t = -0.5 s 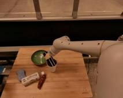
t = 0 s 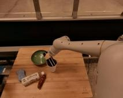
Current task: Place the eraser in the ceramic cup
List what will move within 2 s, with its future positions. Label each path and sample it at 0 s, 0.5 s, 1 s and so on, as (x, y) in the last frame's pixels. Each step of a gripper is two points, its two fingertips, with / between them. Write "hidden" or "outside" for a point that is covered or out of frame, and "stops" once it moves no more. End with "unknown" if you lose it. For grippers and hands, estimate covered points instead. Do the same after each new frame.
robot's right gripper: (47, 56)/(48, 56) (47, 56)/(48, 56) (46, 57)/(48, 55) (44, 60)/(51, 53) (43, 60)/(51, 52)

